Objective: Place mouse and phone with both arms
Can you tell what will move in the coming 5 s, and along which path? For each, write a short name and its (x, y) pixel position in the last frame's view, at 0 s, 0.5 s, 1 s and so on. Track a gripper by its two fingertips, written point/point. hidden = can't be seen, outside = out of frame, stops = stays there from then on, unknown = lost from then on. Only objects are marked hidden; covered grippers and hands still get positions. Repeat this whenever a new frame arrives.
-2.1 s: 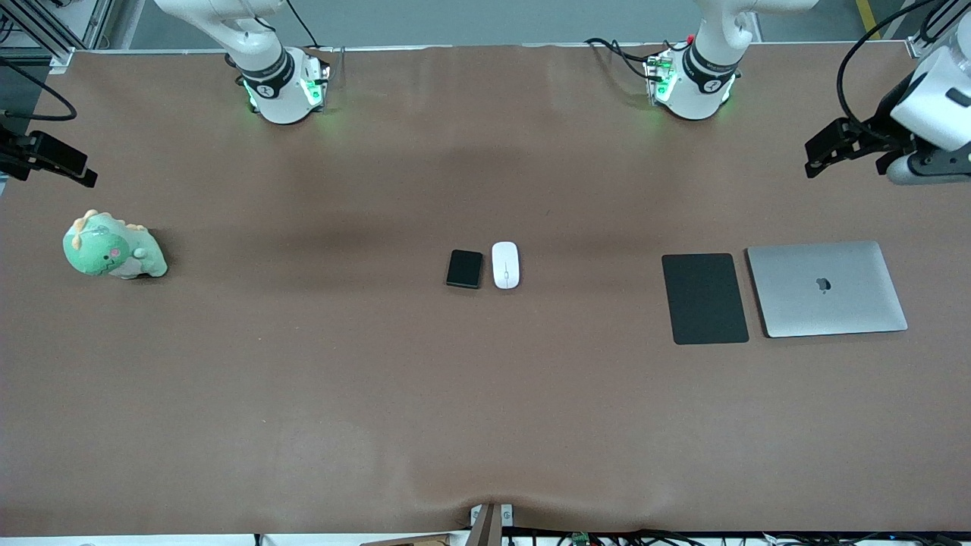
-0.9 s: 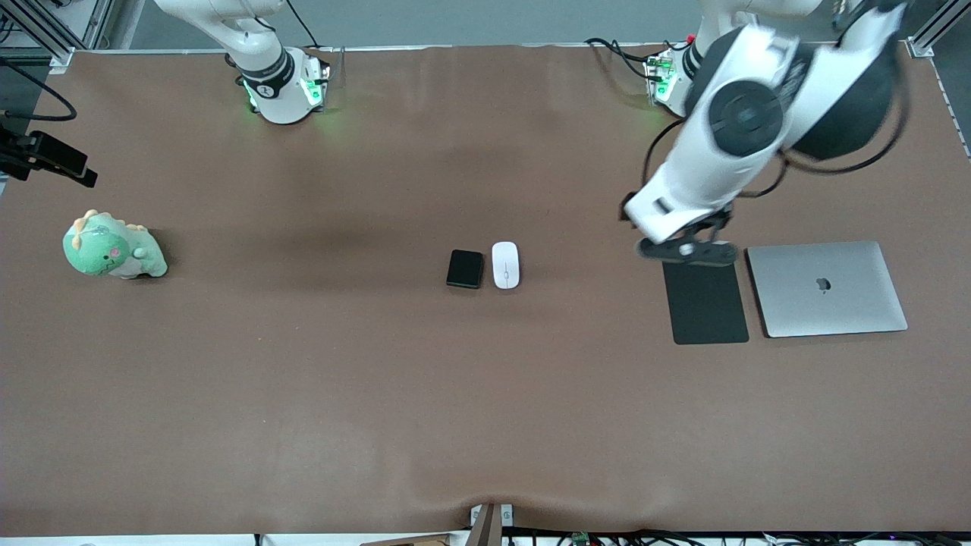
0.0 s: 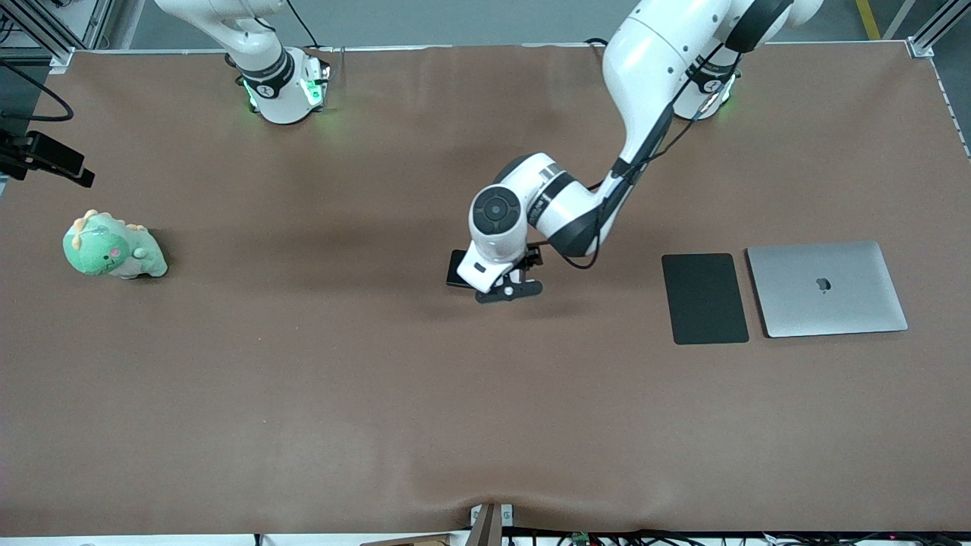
robot's left gripper: (485, 274)/(525, 267) (483, 271)/(521, 264) (488, 268)/(526, 261) (491, 266)/(526, 260) (486, 264)/(520, 258) (490, 261)/(521, 256) (497, 262)/(522, 258) (590, 269)/(619, 266) (686, 276)/(715, 272) (710, 286)/(736, 284) (698, 285)/(724, 284)
robot's right gripper: (28, 174)/(90, 181) (26, 174)/(88, 181) (26, 174)/(88, 181) (26, 174)/(88, 181) (26, 174)/(88, 181) (26, 174)/(88, 181) (26, 174)/(88, 181) (25, 174)/(88, 181) (25, 174)/(88, 181) (35, 176)/(96, 182) (75, 202)/(134, 204)

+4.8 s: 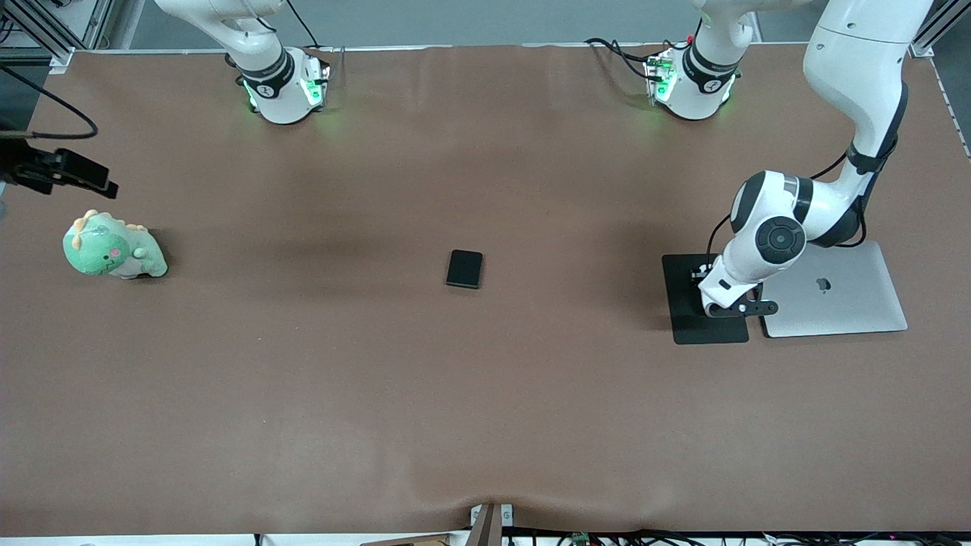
robot's left gripper: (700, 284)/(727, 283) (697, 290)/(723, 289) (706, 312)/(750, 309) (779, 276)/(838, 264) (866, 213)/(934, 203) (861, 162)/(933, 154) (858, 162)/(928, 153) (855, 164)/(925, 156) (853, 171)/(922, 162) stops
robot's right gripper: (54, 188)/(113, 192) (127, 224)/(184, 222) (197, 250)/(252, 242) (264, 265)/(316, 262) (358, 278)/(405, 279) (401, 285)/(444, 287) (417, 287)/(457, 290) (434, 278)/(472, 281) (447, 269)/(485, 272) stops

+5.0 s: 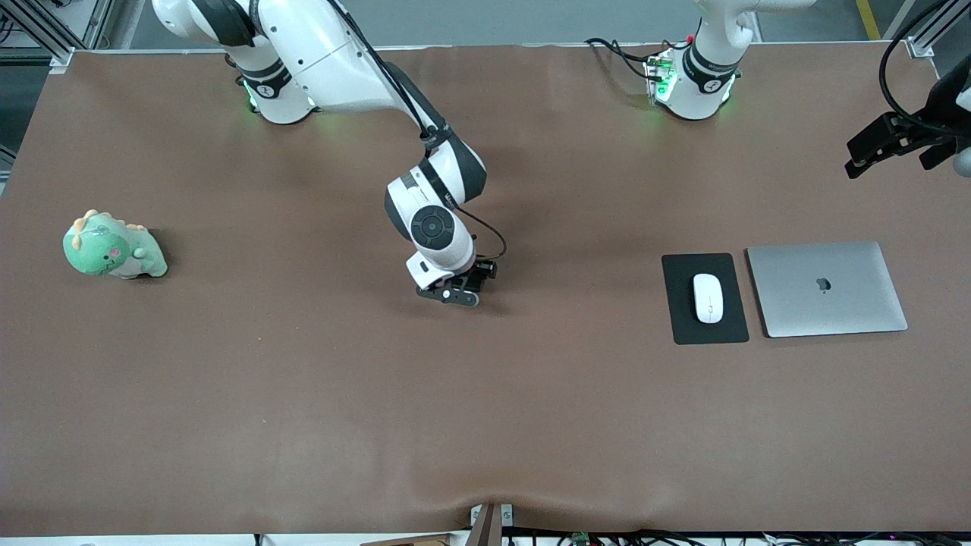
small black phone: (466, 271) (445, 282) (413, 293) (357, 300) (303, 299) (263, 295) (223, 287) (207, 278) (208, 274) stops
robot's left gripper: (852, 173)/(921, 164) (852, 173)/(921, 164) (852, 172)/(921, 163) (848, 171)/(917, 163) (833, 171)/(902, 164) (818, 175)/(887, 170) (814, 176)/(883, 171) (814, 176)/(883, 171) (814, 176)/(883, 171) (801, 191)/(868, 187) (797, 202)/(862, 198)
robot's right gripper: (454, 268)/(485, 274) (439, 276)/(470, 284) (404, 287)/(435, 299) (342, 295)/(373, 307) (290, 298)/(322, 305) (252, 296)/(283, 300) (207, 288)/(238, 289) (195, 277)/(225, 276) (193, 270)/(223, 269) (190, 268)/(226, 267) (179, 279)/(216, 276)

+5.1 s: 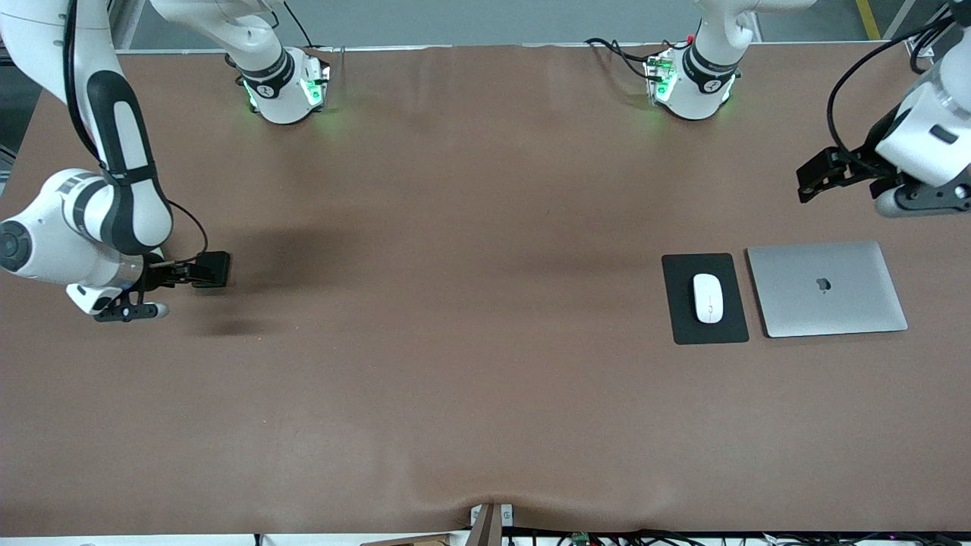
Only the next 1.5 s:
robot's left gripper: (804, 197)/(870, 193) (862, 163)/(933, 154) (868, 164)/(939, 155) (871, 163)/(942, 153)
robot's right gripper: (174, 283)/(211, 279) (112, 289)/(155, 281) (36, 256)/(90, 246) outside/(56, 189)

